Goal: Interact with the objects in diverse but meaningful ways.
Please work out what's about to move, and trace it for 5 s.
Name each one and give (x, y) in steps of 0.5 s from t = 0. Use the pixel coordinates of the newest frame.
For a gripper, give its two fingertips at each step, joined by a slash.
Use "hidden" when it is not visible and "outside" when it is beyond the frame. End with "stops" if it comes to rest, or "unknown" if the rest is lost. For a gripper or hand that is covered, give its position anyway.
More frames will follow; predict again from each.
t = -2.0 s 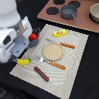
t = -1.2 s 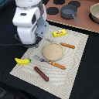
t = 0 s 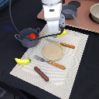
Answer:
yellow butter box: (60, 33) (60, 33) (60, 33) (60, 33) (60, 32) (61, 32) (61, 31) (64, 26) (64, 25) (62, 30) (62, 38)
gripper: (55, 34)/(55, 25) (61, 33)/(58, 24) (60, 35)/(57, 26) (59, 36)/(56, 28) (60, 37)/(56, 28) (60, 35)/(57, 29) (60, 33)/(59, 30) (64, 27)/(62, 24) (64, 26)/(62, 22) (61, 32)/(59, 28) (61, 39)/(59, 34)

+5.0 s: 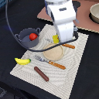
yellow butter box: (62, 38) (62, 46) hidden hidden hidden (60, 76) (58, 76) hidden (56, 76) stops
gripper: (61, 39)/(59, 34) (60, 49)/(59, 44) (59, 62)/(58, 56) (56, 68)/(56, 62) (56, 72)/(56, 66) (57, 78)/(58, 71) (54, 77)/(56, 70) (53, 80)/(57, 65) (57, 73)/(61, 57) (58, 58)/(60, 43) (59, 44)/(59, 31)

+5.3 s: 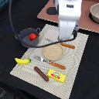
gripper: (61, 37)/(61, 25) (66, 25)/(63, 15) (70, 17)/(66, 7) (72, 11)/(68, 2) (70, 8)/outside (67, 7)/(70, 0) (66, 6)/outside (65, 6)/(73, 1) (63, 8)/(73, 3) (61, 8)/(71, 4) (60, 11)/(69, 6)

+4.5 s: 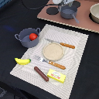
gray saucepan with long handle: (69, 12) (69, 12) (69, 12) (69, 12) (69, 12) (69, 12) (69, 10) (66, 7) (63, 8) (60, 9) (58, 11)
gripper: (61, 8)/(71, 4) (60, 11)/(69, 6) (59, 13)/(67, 9) (58, 14)/(67, 10) (60, 13)/(64, 11) (63, 12)/(63, 12) (63, 10)/(63, 10) (59, 6)/(59, 6) (55, 6)/(55, 6) (53, 10)/(53, 9) (52, 11)/(52, 11)

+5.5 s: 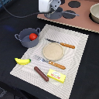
gray saucepan with long handle: (55, 13) (52, 15) (49, 18) (45, 20) (42, 22) (40, 23) (39, 24) stops
gray two-handled pot: (28, 37) (28, 37) (28, 37) (28, 37) (28, 37) (28, 37) (28, 37) (27, 40) stops
red toy tomato: (33, 37) (33, 37) (33, 37) (33, 37) (33, 37) (33, 37) (33, 37) (32, 39) (26, 44) (25, 41) (24, 41)
gripper: (50, 14)/(50, 14) (46, 19)/(46, 18) (44, 20)/(44, 20) (41, 22)/(41, 22) (38, 24)/(38, 24) (35, 26)/(36, 26) (34, 27)/(34, 27) (33, 30)/(36, 24) (31, 29)/(35, 22) (29, 26)/(34, 19) (28, 25)/(33, 18)

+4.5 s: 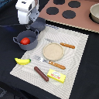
red toy tomato: (25, 41) (24, 41) (25, 41) (25, 41) (25, 40) (25, 40) (25, 40) (25, 40) hidden hidden (27, 38)
gripper: (29, 26)/(34, 19) (28, 25)/(33, 18) (26, 21)/(30, 14) (22, 26)/(25, 17) (20, 35)/(19, 25) (23, 42)/(23, 32) (24, 45)/(24, 34) (24, 47)/(24, 36) (23, 49)/(23, 39) (22, 51)/(23, 40) (21, 53)/(22, 41)

